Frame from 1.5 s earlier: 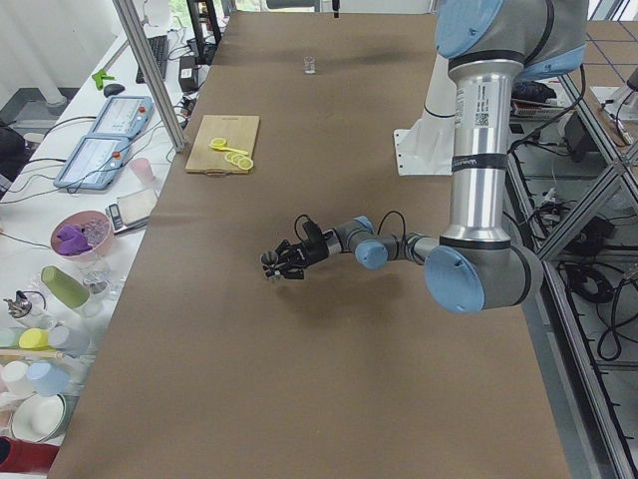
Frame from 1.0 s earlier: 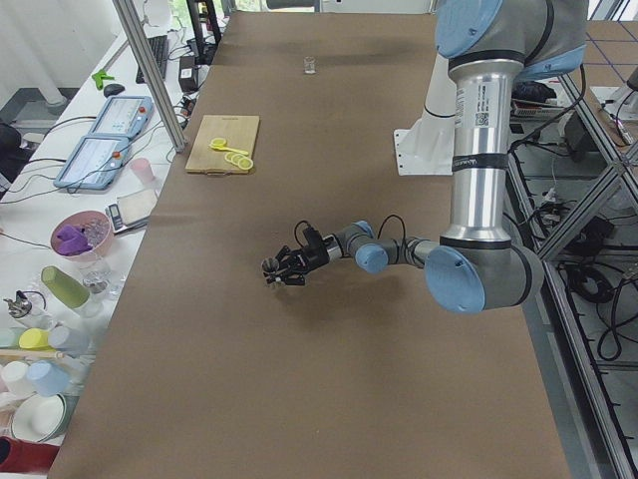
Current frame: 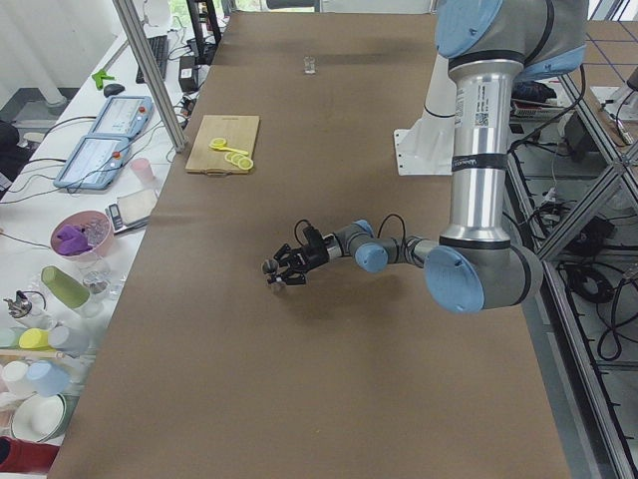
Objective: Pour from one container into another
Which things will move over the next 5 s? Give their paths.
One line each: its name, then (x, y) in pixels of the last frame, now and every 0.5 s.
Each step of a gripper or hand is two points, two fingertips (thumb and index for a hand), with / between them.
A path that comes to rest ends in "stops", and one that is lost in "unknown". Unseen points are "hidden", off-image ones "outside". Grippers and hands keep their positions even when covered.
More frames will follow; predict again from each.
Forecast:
robot's left gripper: (268, 282)/(263, 271) (270, 283)/(263, 266) (275, 285)/(264, 261) (277, 282)/(267, 259) (278, 272)/(267, 248) (279, 252)/(270, 230) (286, 234)/(280, 215) (297, 215)/(294, 198) (302, 200)/(303, 186) (305, 175)/(313, 163) (301, 165)/(313, 155)

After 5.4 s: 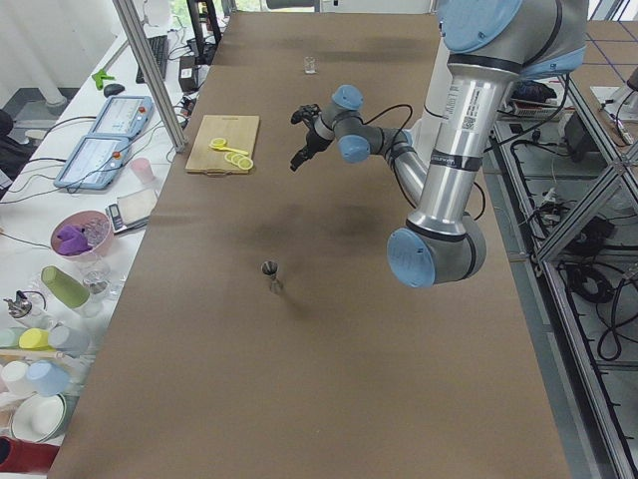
robot's left gripper: (294, 170)/(309, 159) (277, 193)/(294, 179) (258, 239)/(278, 222) (270, 302)/(287, 276) (310, 351)/(318, 317) (328, 350)/(332, 314) (333, 352)/(335, 316) (328, 356)/(332, 319) (327, 364)/(334, 327) (329, 368)/(336, 331) (330, 369)/(337, 332)

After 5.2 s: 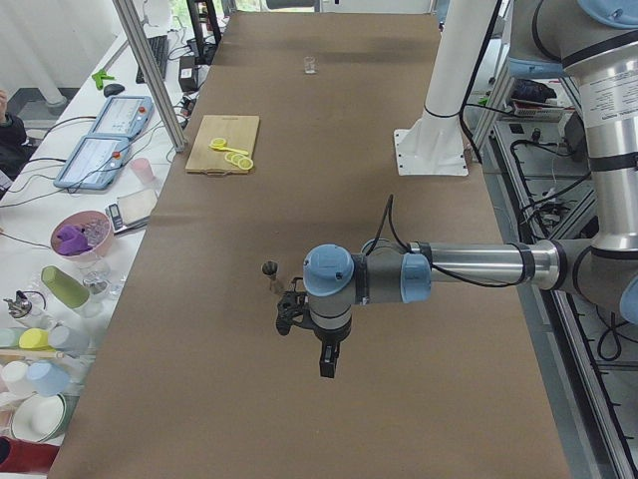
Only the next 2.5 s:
human hand: (5, 97)/(2, 91) (6, 97)/(6, 91) (7, 98)/(10, 92) (23, 141)/(31, 136) (29, 158)/(39, 154) (29, 158)/(39, 154)

